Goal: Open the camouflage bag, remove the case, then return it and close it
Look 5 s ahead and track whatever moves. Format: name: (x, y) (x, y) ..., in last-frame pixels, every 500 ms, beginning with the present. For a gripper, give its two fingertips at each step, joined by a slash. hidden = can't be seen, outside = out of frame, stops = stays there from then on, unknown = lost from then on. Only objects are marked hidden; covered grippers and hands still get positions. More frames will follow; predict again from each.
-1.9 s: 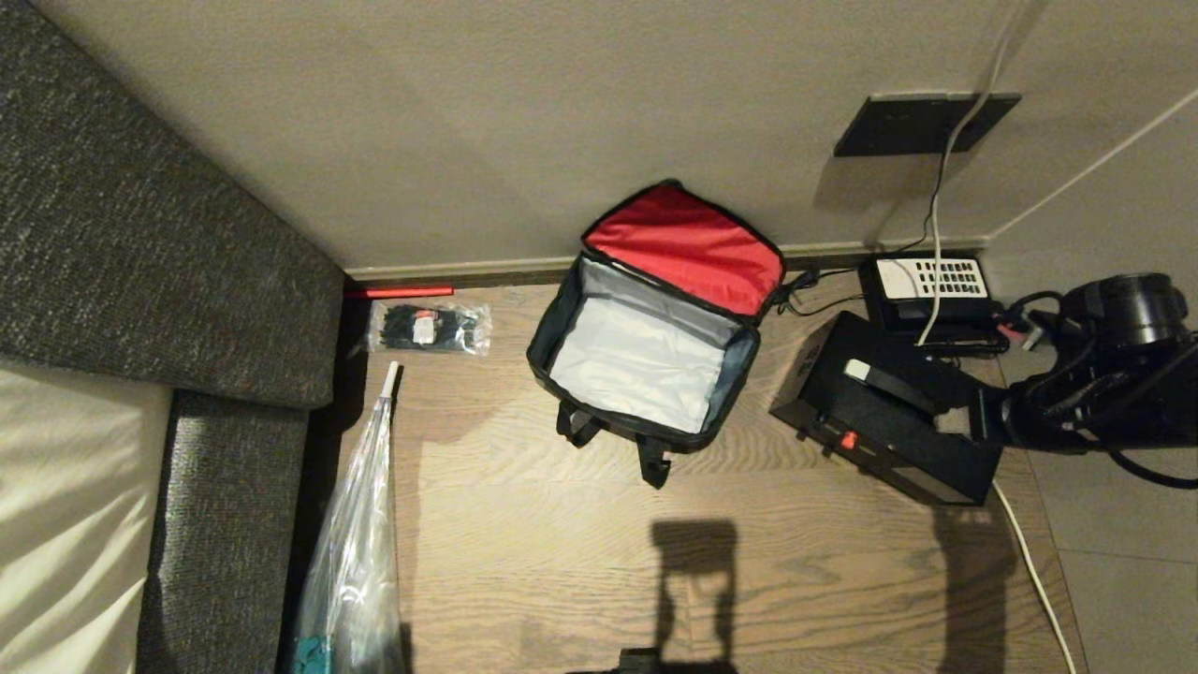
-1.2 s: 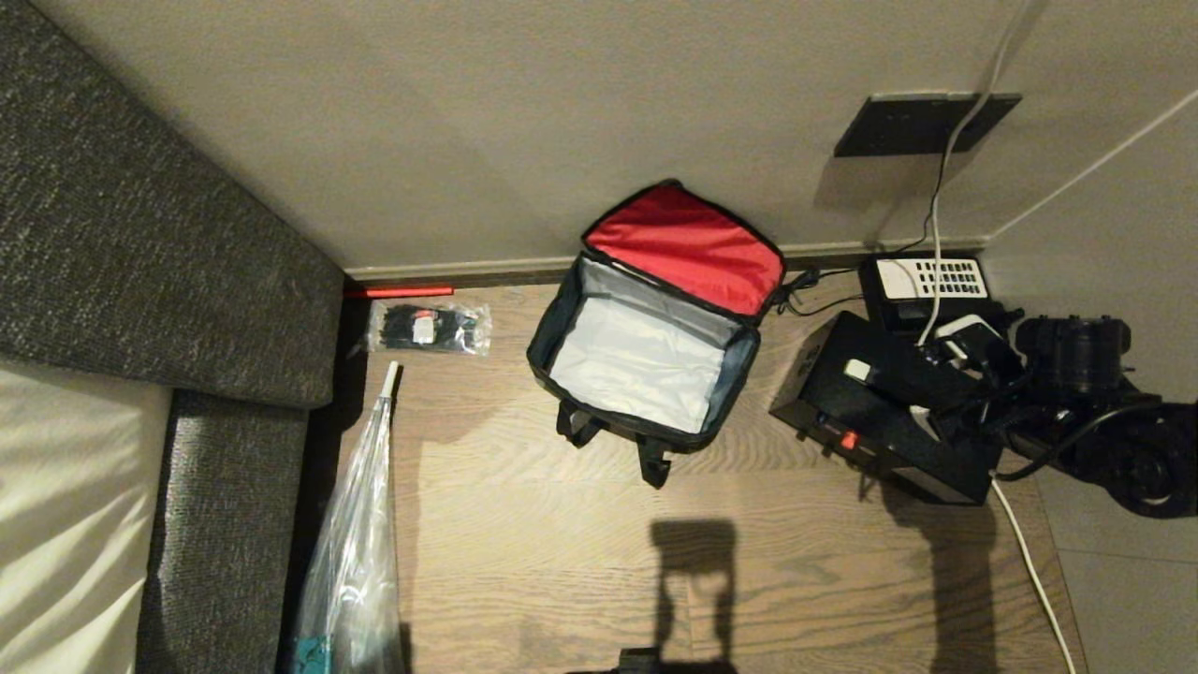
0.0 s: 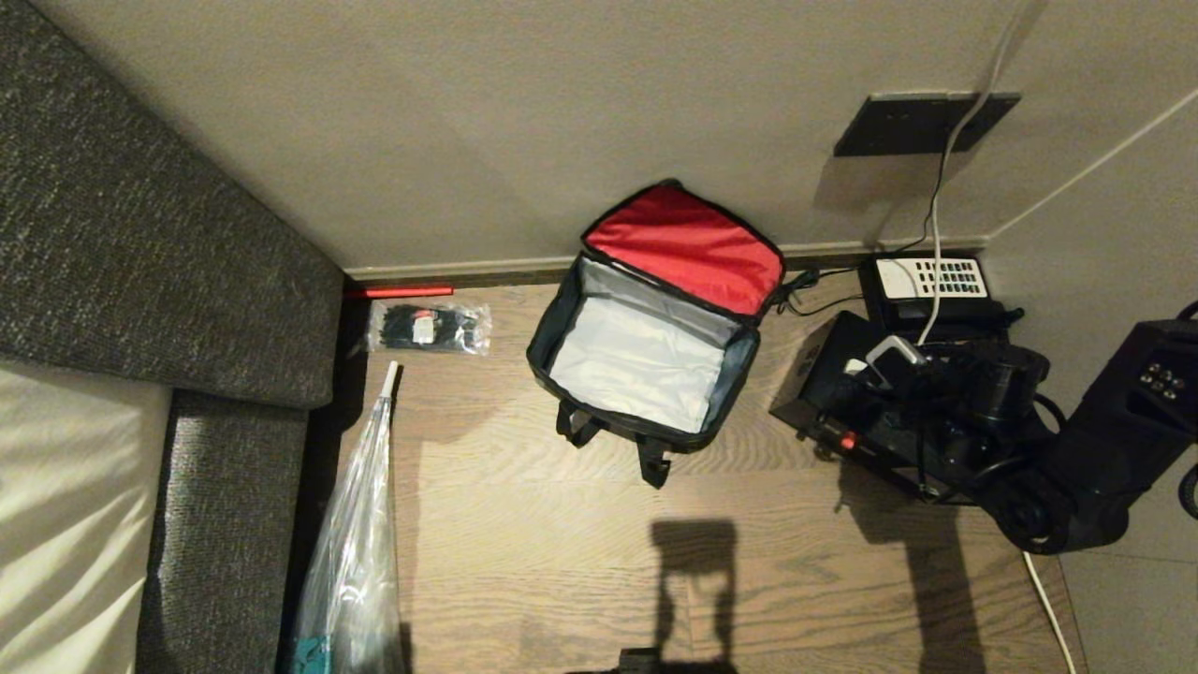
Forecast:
black case with handle: (885, 408) (885, 408) (885, 408) (888, 406) (898, 396) (902, 393) (908, 383) (917, 368) (924, 359) (942, 317) (926, 295)
robot's right gripper: (916, 395)/(986, 346) (914, 397)/(978, 345) (910, 407)/(968, 355) (915, 390)/(976, 343) (946, 351)/(1013, 306) (960, 348)/(1015, 311) (975, 339)/(999, 324) (990, 321)/(999, 315) (1025, 305)/(1035, 297) (1076, 251)/(1089, 241) (1038, 223)/(1052, 213)

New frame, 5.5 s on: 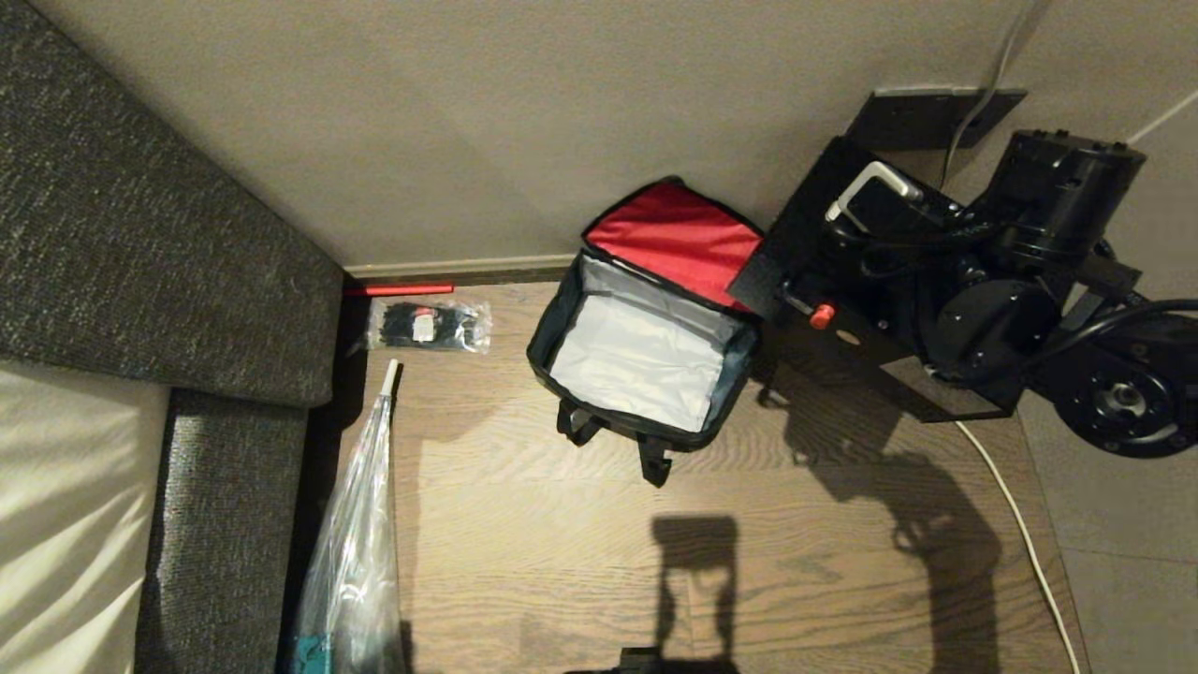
black case with handle: (884, 281) (816, 278) (779, 296) (741, 284) (704, 271) (685, 284) (658, 284) (648, 291) (638, 298) (632, 305) (636, 311)
robot's right gripper: (973, 207)/(986, 197) (884, 195)/(895, 185) (825, 207)/(835, 197) (781, 211)/(790, 201) (733, 195)/(741, 185) (699, 197)/(707, 187) (666, 200)/(673, 191) (652, 221)/(659, 212) (648, 225)/(654, 217) (636, 233)/(643, 224) (639, 255)/(646, 246)

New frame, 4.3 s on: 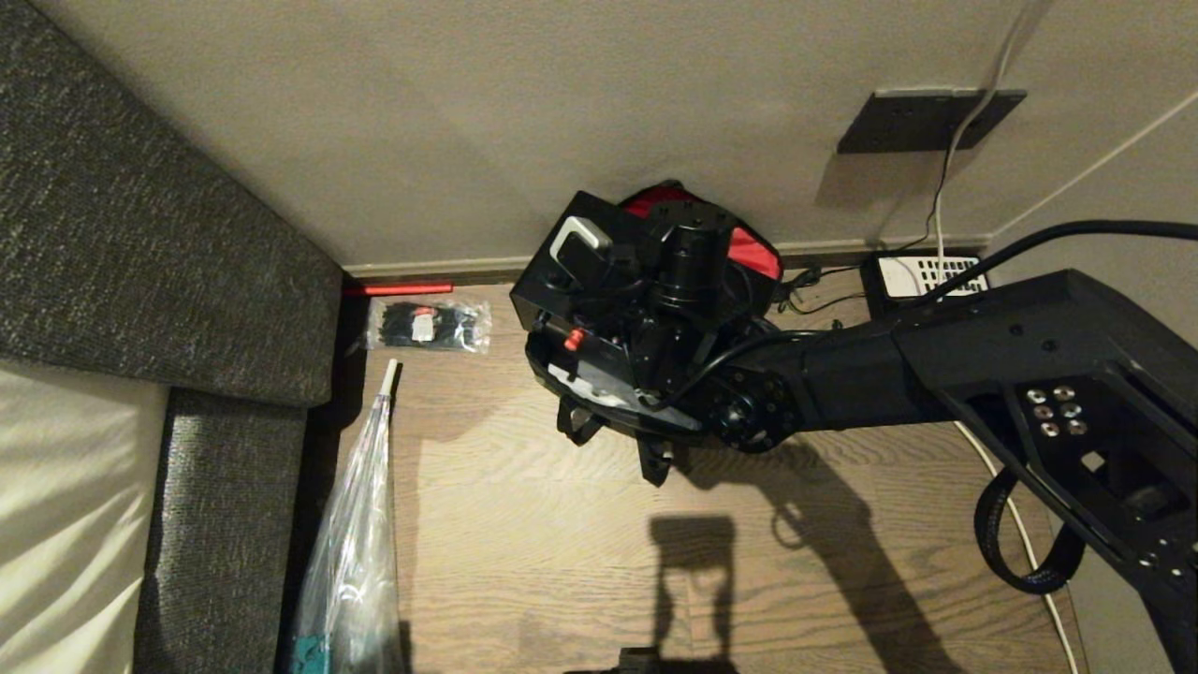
black case with handle: (631, 303) (635, 309) (639, 315) (648, 322) (658, 319) (665, 326) (664, 332) (659, 339) (655, 344) (648, 355) (648, 357)
robot's right gripper: (637, 230)/(644, 220) (639, 250)/(645, 241) (643, 260)/(650, 252) (654, 265)/(661, 256) (664, 256)/(670, 246) (666, 271)/(673, 262) (660, 281)/(666, 272) (655, 291)/(662, 283) (646, 297)/(652, 289) (645, 296)/(646, 295) (648, 303)/(649, 301)

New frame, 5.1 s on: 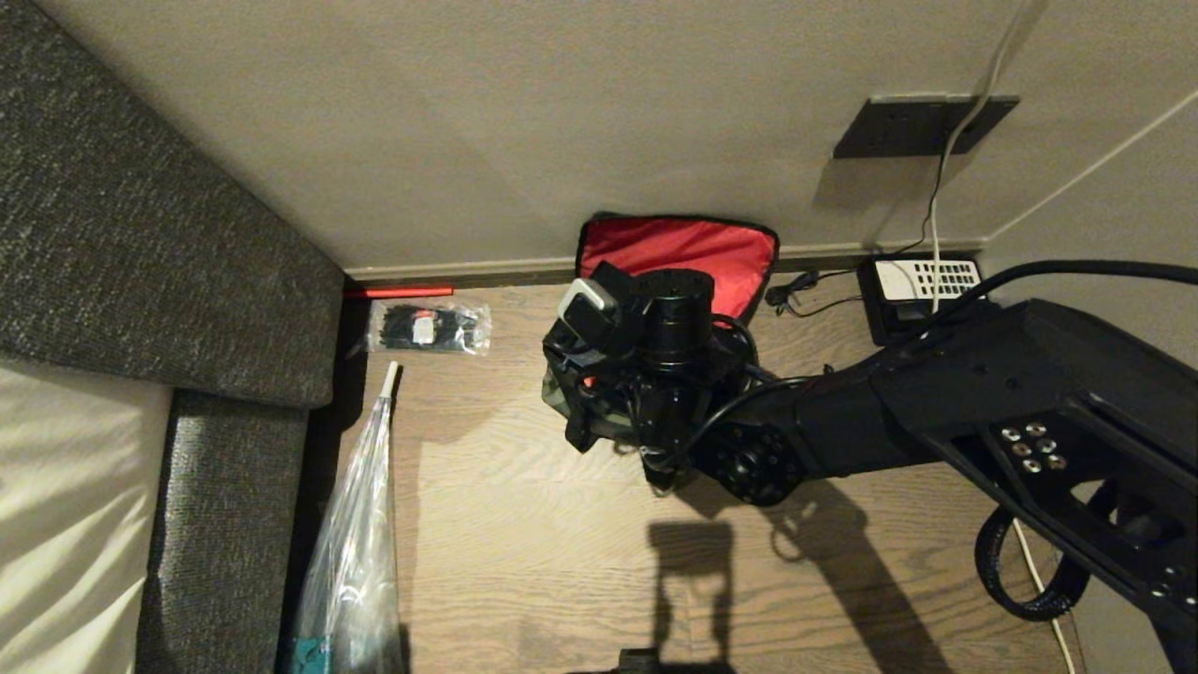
robot's right gripper: (649, 304)/(650, 303) (670, 324)/(671, 322) (726, 363)/(727, 362) (808, 415)/(810, 414) (756, 385)/(758, 385) (737, 387)/(739, 388) (737, 368)/(739, 369) (742, 366)/(743, 367) (724, 378)/(762, 388) (714, 390)/(766, 411) (710, 406)/(769, 428)

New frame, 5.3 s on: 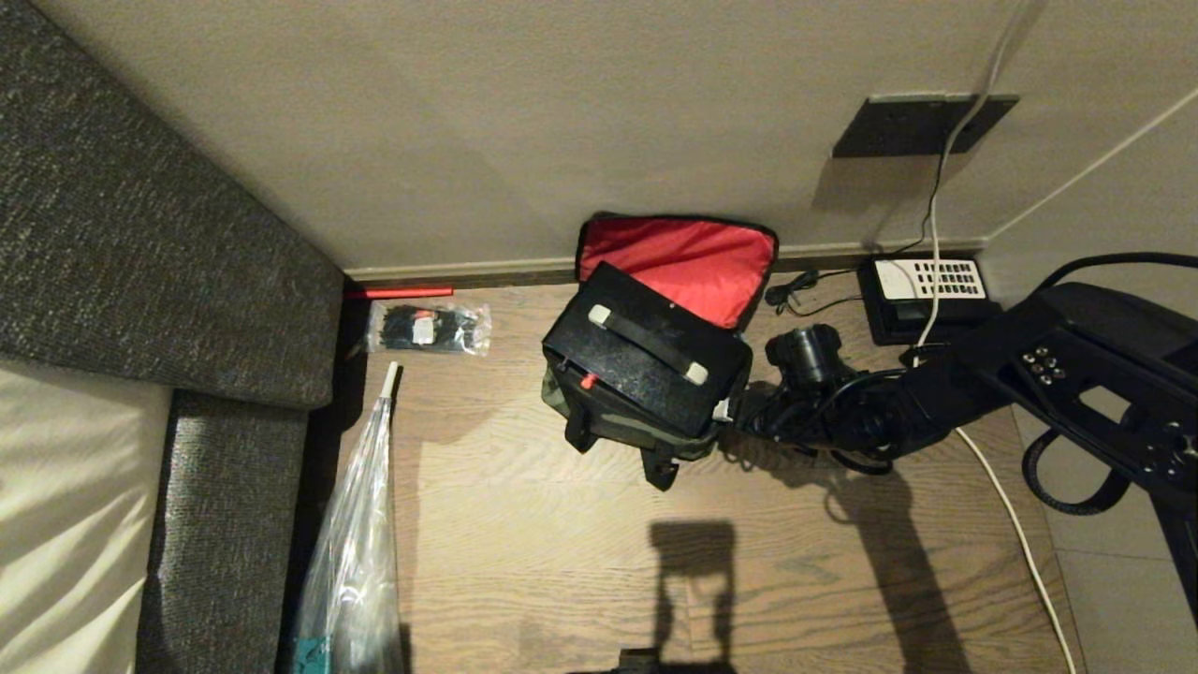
robot's right gripper: (711, 410)/(772, 432) (719, 411)/(773, 429) (739, 409)/(744, 410) (739, 400)/(740, 400) (735, 374)/(736, 374) (738, 386)/(740, 386) (719, 410)/(764, 413) (655, 415)/(721, 414) (609, 417)/(681, 397) (569, 440)/(635, 403) (571, 434)/(633, 400)

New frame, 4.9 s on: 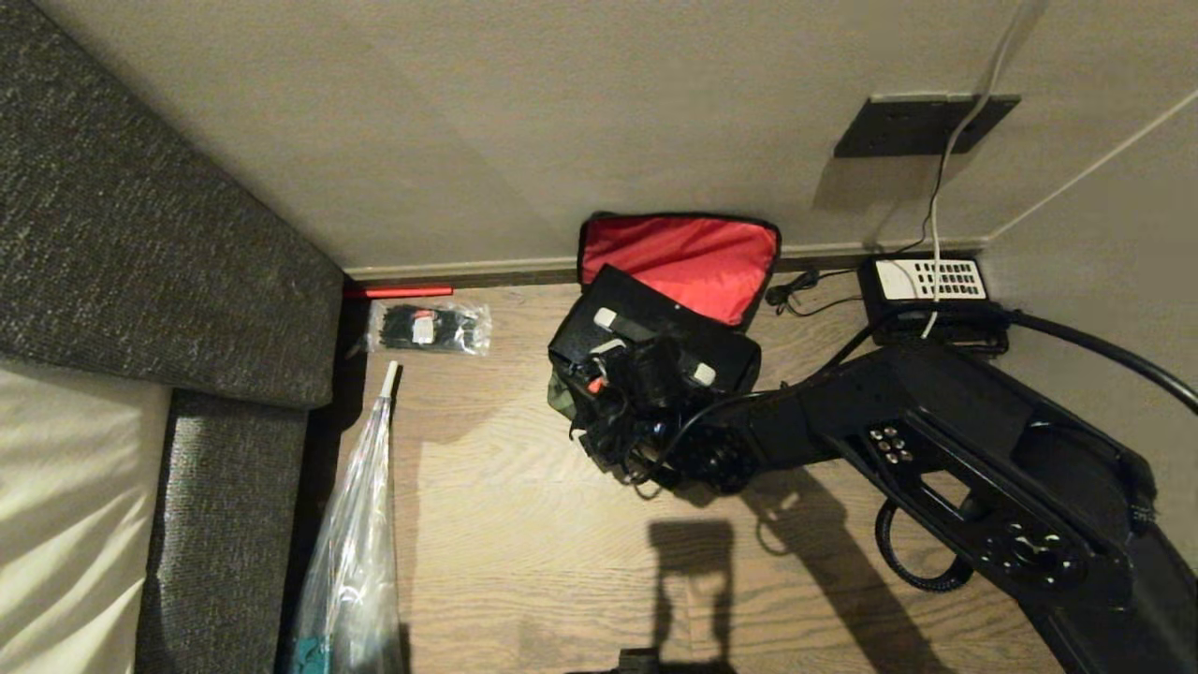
robot's right gripper: (569, 433)/(632, 399) (575, 437)/(636, 404) (581, 454)/(640, 419) (575, 451)/(635, 420) (588, 445)/(620, 429) (599, 425)/(600, 424) (601, 410)/(602, 410) (616, 413)/(617, 412) (677, 403)/(678, 403) (740, 412)/(742, 413) (751, 376)/(770, 381)

